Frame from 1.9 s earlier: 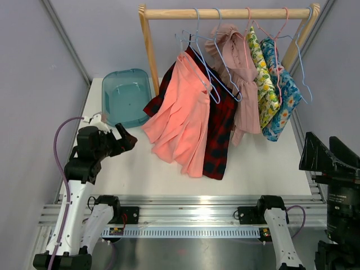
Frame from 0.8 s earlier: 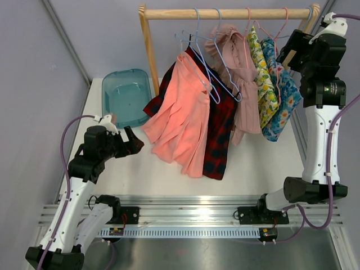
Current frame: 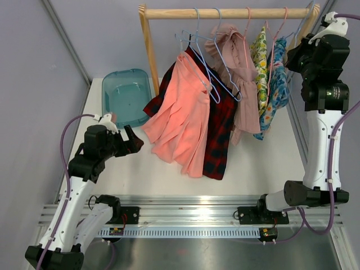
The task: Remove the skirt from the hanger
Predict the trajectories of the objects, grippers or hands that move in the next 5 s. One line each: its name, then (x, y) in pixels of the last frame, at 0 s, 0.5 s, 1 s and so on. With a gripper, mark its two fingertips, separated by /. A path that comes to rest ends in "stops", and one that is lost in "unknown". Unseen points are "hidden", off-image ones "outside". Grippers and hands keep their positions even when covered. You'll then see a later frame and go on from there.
blue floral skirt: (274, 90) (281, 107) (288, 123) (288, 129) (283, 132) (250, 167) (200, 180) (151, 169) (141, 138) (118, 89) (122, 90)
lemon print skirt: (259, 73) (260, 75) (261, 77) stops
blue wire hanger: (294, 51) (316, 71) (323, 85) (322, 90) (320, 92) (320, 83) (311, 63) (300, 57) (302, 91) (295, 95) (296, 68)
robot's left gripper: (125, 145)/(143, 142) (152, 96)/(173, 102) (251, 145)/(267, 164) (271, 155)/(285, 177) (275, 163)/(275, 163) (213, 210)/(213, 210) (167, 165)/(167, 165) (143, 133)/(143, 133) (108, 80)/(108, 80) (105, 42)/(106, 42) (115, 89)/(134, 86)
robot's right gripper: (292, 52)/(292, 52) (320, 62)/(320, 62) (317, 90)/(317, 90) (316, 94)/(316, 94) (316, 95)/(316, 95) (318, 87)/(318, 87) (302, 62)/(302, 62) (295, 56)/(295, 56) (295, 91)/(295, 91) (289, 94)/(289, 94) (291, 75)/(291, 75)

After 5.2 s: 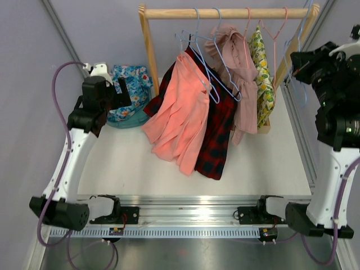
lemon print skirt: (262, 79) (263, 79) (265, 79) (266, 81) (266, 73) (268, 77) (270, 92) (273, 104) (270, 120) (253, 169) (216, 203)
blue wire hanger: (297, 53) (290, 44) (286, 46) (284, 48) (289, 48) (294, 48) (294, 48) (291, 48) stops
pink wire hanger: (272, 53) (271, 51) (271, 51) (271, 50) (276, 49) (287, 54) (296, 61) (304, 77) (297, 79) (290, 69) (275, 53)
robot's left gripper: (107, 99)/(129, 95) (116, 136)/(138, 134) (114, 146)/(135, 144) (114, 146)/(135, 144) (114, 146)/(135, 144) (128, 132)/(150, 133) (217, 116)/(239, 135) (246, 125)/(267, 146) (261, 134)/(261, 134) (230, 201)/(231, 201) (199, 203)/(199, 203)
robot's right gripper: (294, 54)/(294, 54) (286, 53)/(286, 53) (287, 46)/(312, 56) (265, 50)/(286, 56) (269, 65)/(271, 66) (273, 56)/(273, 56) (282, 79)/(282, 79) (285, 100)/(285, 100) (283, 103)/(283, 103) (280, 87)/(280, 87) (267, 63)/(267, 63)

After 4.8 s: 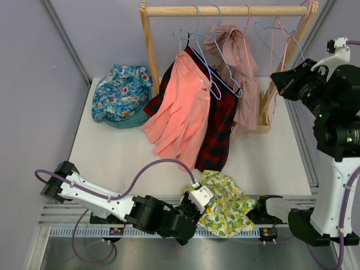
lemon print skirt: (222, 204) (208, 201) (140, 148) (116, 77) (126, 92) stops
dusty pink ruffled skirt: (236, 78) (234, 76) (237, 76) (238, 75) (240, 76) (241, 76) (244, 78) (247, 80) (248, 88) (257, 93) (258, 95)
pink wire hanger: (282, 59) (265, 45) (270, 48) (266, 48) (269, 45) (267, 45) (268, 45) (269, 46) (269, 46) (271, 48) (272, 48)
pink wire hanger: (242, 51) (241, 49) (242, 49) (243, 49) (244, 49) (244, 49) (245, 49) (249, 47) (255, 53) (269, 60) (272, 63)
robot's left gripper: (207, 206)/(207, 206) (185, 193)/(185, 193) (127, 116)/(127, 116) (104, 36)/(118, 35) (113, 109)/(133, 105) (111, 145)/(131, 141) (110, 145)/(131, 142) (110, 145)/(131, 141) (171, 102)/(194, 110) (248, 124)/(272, 140) (259, 129)/(259, 129)
robot's right gripper: (273, 75)/(273, 75) (259, 56)/(259, 56) (258, 62)/(278, 71) (266, 82)/(287, 91) (266, 63)/(286, 67) (242, 56)/(256, 61) (238, 42)/(250, 47) (242, 48)/(242, 48) (248, 48)/(248, 48) (262, 61)/(262, 61) (265, 63)/(265, 63)

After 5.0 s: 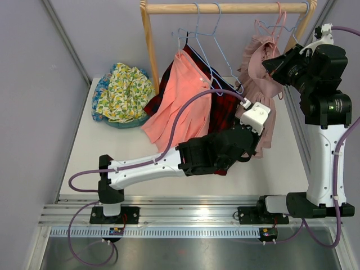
dusty pink ruffled skirt: (258, 96) (253, 115) (237, 125) (228, 139) (192, 145) (144, 134) (111, 109) (128, 104) (126, 116) stops
red and black plaid skirt: (197, 110) (197, 110) (197, 109) (196, 106) (188, 95) (186, 103) (199, 111) (202, 111) stops
coral pleated skirt: (182, 112) (182, 112) (182, 112) (182, 112) (180, 101) (178, 101) (181, 112) (185, 116) stops
pink wire hanger: (272, 48) (269, 48) (266, 48) (264, 48) (268, 48) (267, 46) (269, 49) (271, 53) (264, 53) (270, 53) (274, 51)
pink wire hanger: (272, 63) (269, 69) (269, 90) (282, 114) (269, 63) (258, 48) (258, 51) (259, 55) (255, 54) (258, 54) (259, 51)
robot's left gripper: (259, 130)/(259, 130) (239, 183)/(239, 183) (219, 174)/(219, 174) (199, 126)/(199, 126) (143, 123)/(143, 123) (108, 66)/(108, 66) (100, 28)/(100, 28) (108, 41)/(130, 37) (90, 76)/(114, 69) (101, 144)/(123, 139) (101, 145)/(123, 140)
robot's right gripper: (265, 63)/(265, 63) (262, 67)/(262, 67) (258, 79)/(258, 79) (286, 112)/(286, 112) (263, 57)/(263, 57) (257, 37)/(257, 37) (254, 54)/(254, 54) (248, 70)/(265, 78) (255, 57)/(274, 63) (217, 47)/(232, 50) (209, 61)/(220, 63)

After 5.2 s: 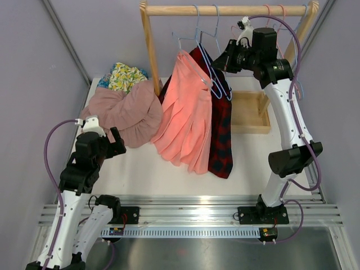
red and black plaid skirt: (204, 111) (209, 110) (218, 109) (231, 109) (239, 116) (237, 135) (211, 139) (150, 121) (118, 86) (123, 96) (123, 102)
coral pleated skirt: (184, 115) (187, 114) (188, 114) (188, 113) (189, 111) (190, 111) (189, 108) (190, 108) stops
pink wire hanger: (276, 49) (274, 48) (272, 48) (271, 48) (270, 48) stops
blue wire hanger: (216, 53) (224, 51) (236, 51) (249, 54) (256, 58) (257, 67) (265, 99) (264, 154) (258, 163) (261, 139) (263, 79)
robot's left gripper: (102, 145)/(123, 140) (103, 135)/(125, 130) (186, 100)/(210, 109) (227, 118)/(249, 131) (245, 127)/(245, 127) (247, 166)/(247, 166) (181, 125)/(181, 125) (102, 75)/(103, 75) (82, 23)/(83, 23) (94, 62)/(113, 56) (81, 92)/(102, 81)
robot's right gripper: (213, 66)/(213, 66) (219, 53)/(219, 53) (231, 59)/(231, 59) (240, 60)/(240, 60) (247, 71)/(247, 71) (245, 73)/(245, 73) (265, 120)/(265, 120) (261, 170)/(261, 170) (255, 176)/(255, 176) (259, 154)/(259, 154) (257, 88)/(257, 88)

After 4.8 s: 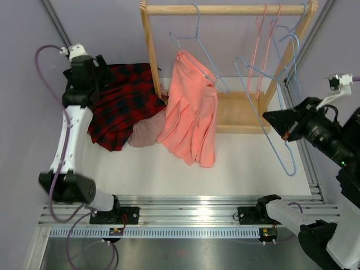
coral pleated skirt: (191, 111) (191, 111) (191, 111) (191, 111) (191, 111) (192, 110) (194, 107) (197, 108) (207, 114) (213, 120) (215, 138)
blue wire hanger: (271, 101) (250, 55) (239, 47) (239, 49) (236, 49) (237, 49) (243, 48) (241, 46) (243, 46) stops
blue wire hanger: (199, 52) (199, 52) (199, 52) (199, 52) (199, 52) (200, 50) (204, 45) (209, 49) (221, 54) (225, 55) (223, 59)
robot's left gripper: (87, 84)/(107, 74) (102, 138)/(122, 131) (102, 145)/(122, 138) (103, 146)/(123, 139) (103, 146)/(123, 139) (103, 146)/(123, 139) (111, 131)/(132, 126) (184, 105)/(205, 111) (223, 107)/(227, 109) (228, 119)/(229, 119) (227, 146)/(228, 146)
robot's right gripper: (265, 112)/(265, 112) (241, 51)/(241, 51) (235, 63)/(236, 64) (230, 37)/(251, 39) (201, 53)/(218, 54) (203, 58)/(203, 58) (203, 51)/(203, 51) (208, 55)/(208, 55) (218, 62)/(218, 62) (222, 62)/(222, 62) (221, 64)/(221, 64)

